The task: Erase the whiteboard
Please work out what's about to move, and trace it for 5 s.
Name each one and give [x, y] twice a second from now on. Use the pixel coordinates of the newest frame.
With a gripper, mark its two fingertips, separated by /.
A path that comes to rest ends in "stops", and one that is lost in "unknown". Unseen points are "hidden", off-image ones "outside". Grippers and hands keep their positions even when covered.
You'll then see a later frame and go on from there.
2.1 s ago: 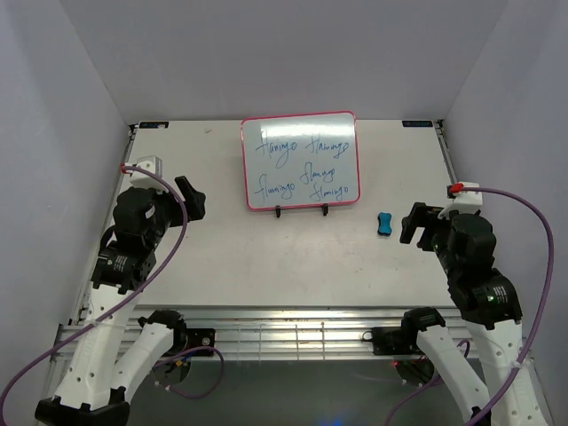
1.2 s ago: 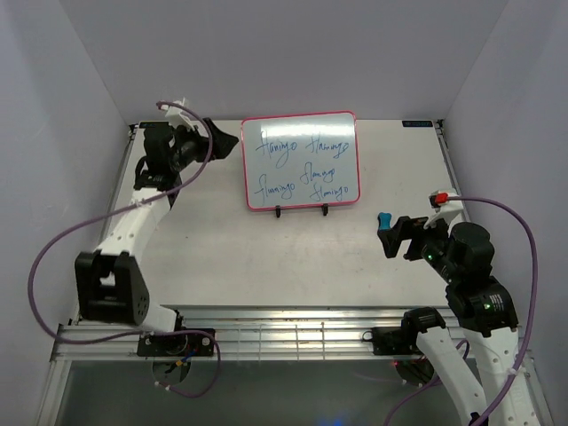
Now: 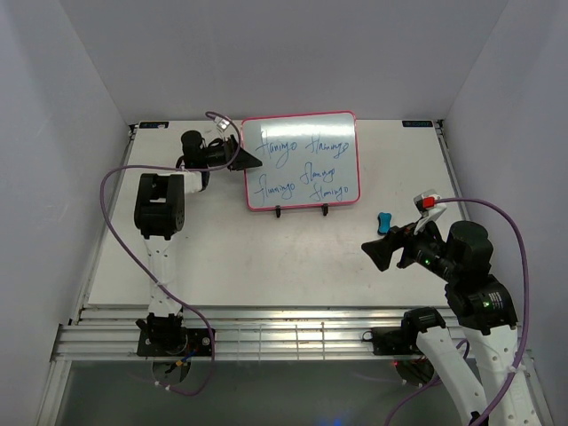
pink-framed whiteboard: [301, 161] [301, 161] [301, 161] [303, 155] [302, 128] [270, 143] [246, 181] [259, 220] [267, 232] [266, 237] [270, 237]
blue bone-shaped eraser: [384, 224] [384, 224] [384, 224] [384, 224] [384, 224] [384, 224] [384, 224] [385, 224] [385, 224] [387, 222] [362, 219]
robot's left gripper: [260, 165]/[261, 164] [261, 167]/[261, 167] [261, 166]/[261, 166] [263, 161]/[263, 161] [262, 140]/[262, 140] [233, 166]/[233, 166] [212, 201]/[213, 201] [228, 231]/[229, 231] [232, 240]/[232, 240] stops
robot's right gripper: [363, 243]/[387, 231] [362, 243]/[386, 232] [361, 244]/[385, 232] [361, 243]/[386, 231] [373, 229]/[401, 231] [381, 198]/[410, 202] [377, 221]/[398, 223] [376, 226]/[395, 227] [379, 222]/[394, 223] [382, 221]/[392, 222] [378, 207]/[386, 207]

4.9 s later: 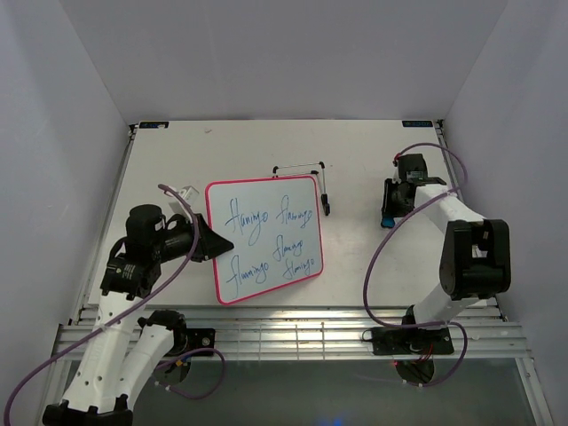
pink-framed whiteboard: [266, 238] [279, 235] [284, 239] [285, 241] [286, 242] [286, 246] stops
blue bone-shaped eraser: [388, 217] [295, 224] [251, 225] [256, 214] [234, 225] [249, 221] [273, 228] [261, 232] [244, 236] [259, 250] [290, 236]
robot's left gripper: [233, 244]/[233, 244] [243, 239]/[243, 239] [246, 244]/[246, 244] [247, 245]/[247, 245] [247, 247]/[247, 246] stops
robot's right gripper: [384, 214]/[392, 214] [290, 225]/[296, 220] [248, 225]/[254, 218] [258, 207]/[264, 201] [235, 217]/[240, 210] [247, 209]/[252, 203] [262, 236]/[267, 230] [285, 222]/[292, 217] [240, 237]/[245, 230] [269, 247]/[275, 242] [272, 241]/[278, 237]

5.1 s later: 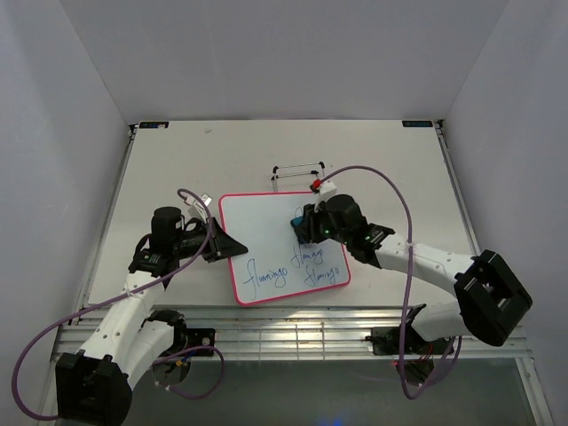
pink-framed whiteboard: [283, 247] [283, 251] [285, 250] [286, 252] [290, 254] [293, 255] [294, 254] [293, 246] [292, 241] [293, 242] [296, 246]
blue bone-shaped eraser: [300, 230] [325, 230] [298, 224] [313, 222] [260, 249] [264, 267] [256, 288] [257, 280] [259, 269] [262, 267] [272, 274]
robot's right gripper: [297, 229]/[303, 227] [322, 231]/[329, 229] [288, 225]/[293, 222] [318, 215]/[324, 214] [257, 246]/[262, 241] [260, 266]/[267, 261] [252, 287]/[258, 281] [252, 279]/[258, 273] [265, 264]/[272, 259] [254, 265]/[261, 259] [277, 262]/[284, 257]

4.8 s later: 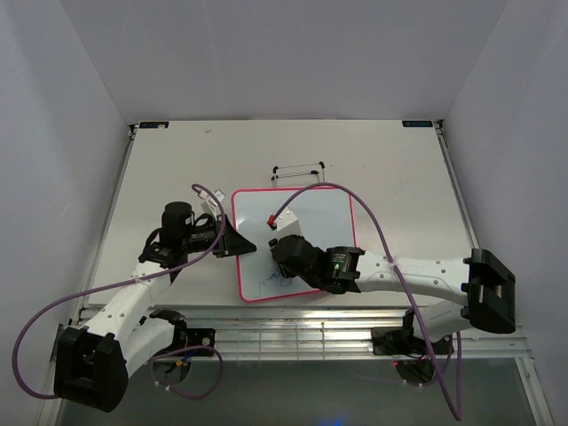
pink-framed whiteboard: [295, 242] [299, 254] [301, 257] [301, 260] [301, 264] [300, 265] [299, 265] [299, 266] [297, 268] [293, 270] [290, 267]
blue bone-shaped eraser: [282, 261] [251, 300] [277, 290] [277, 293] [271, 300] [313, 290] [278, 305] [299, 282] [323, 279] [293, 265] [316, 274]
robot's left gripper: [255, 249]/[256, 248] [257, 256]/[257, 256] [258, 258]/[258, 257] [258, 258]/[259, 258] [259, 262]/[259, 262] [259, 262]/[259, 262] [257, 263]/[258, 263] [258, 262]/[258, 262] [256, 264]/[256, 264] [252, 266]/[252, 265] [248, 264]/[249, 262]
robot's right gripper: [278, 257]/[286, 253] [249, 290]/[255, 284] [260, 294]/[266, 288] [307, 273]/[314, 270] [259, 301]/[264, 295] [309, 287]/[315, 283] [275, 303]/[280, 297] [291, 282]/[297, 277] [329, 276]/[336, 275] [292, 264]/[298, 261] [309, 273]/[315, 270]

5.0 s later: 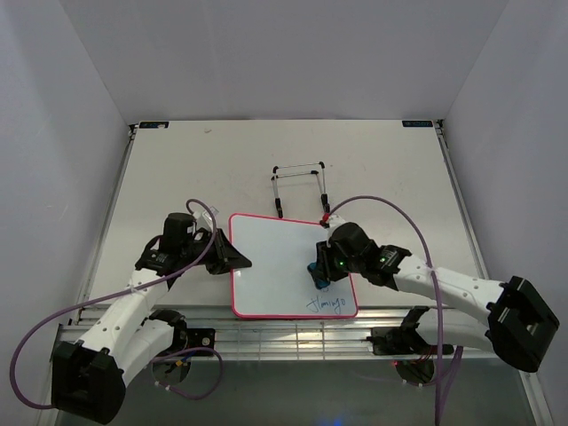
pink-framed whiteboard: [290, 267] [283, 260] [281, 254] [280, 252] stops
blue bone-shaped eraser: [318, 275] [320, 288] [293, 297] [338, 298] [315, 301] [325, 302] [350, 313] [339, 289] [329, 281] [340, 281] [340, 279]
robot's left gripper: [247, 263]/[249, 262] [241, 254]/[243, 253] [237, 249]/[240, 247] [237, 247]/[239, 245] stops
robot's right gripper: [313, 274]/[320, 272] [319, 285]/[325, 283] [286, 296]/[291, 291] [334, 295]/[341, 295] [297, 300]/[302, 296] [318, 300]/[325, 297] [345, 311]/[352, 310] [334, 287]/[341, 285] [322, 278]/[329, 276] [334, 278]/[341, 278] [342, 279]/[349, 279]

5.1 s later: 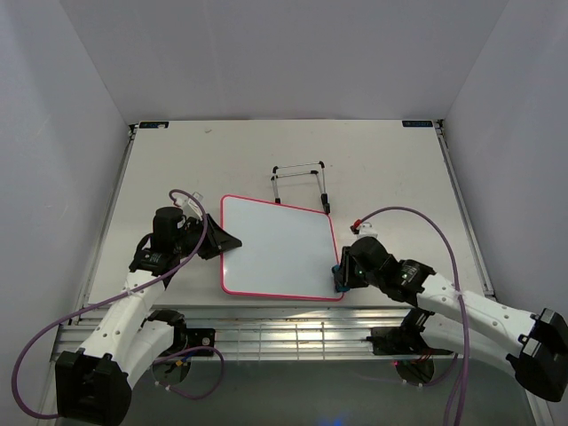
pink-framed whiteboard: [279, 249] [279, 249] [279, 249] [279, 250] [278, 249] [274, 239] [273, 213] [294, 174] [301, 150] [309, 158] [306, 158]
blue bone-shaped eraser: [340, 279] [285, 285] [303, 288] [351, 288] [376, 254] [375, 248] stops
robot's left gripper: [237, 243]/[239, 242] [237, 243]/[239, 241] [237, 244]/[239, 242] [238, 242]/[240, 241] [240, 239]/[242, 238] [240, 228]/[240, 228] [237, 205]/[238, 205] [251, 168]/[252, 168] [264, 147]/[264, 147] [270, 151]/[271, 151] [268, 151]/[268, 151]
robot's right gripper: [336, 275]/[343, 275] [284, 281]/[291, 278] [297, 281]/[304, 280] [347, 287]/[354, 287] [376, 246]/[384, 248] [370, 244]/[381, 245] [368, 243]/[381, 244] [376, 225]/[400, 227] [372, 237]/[397, 237] [371, 243]/[397, 240] [369, 244]/[394, 241]

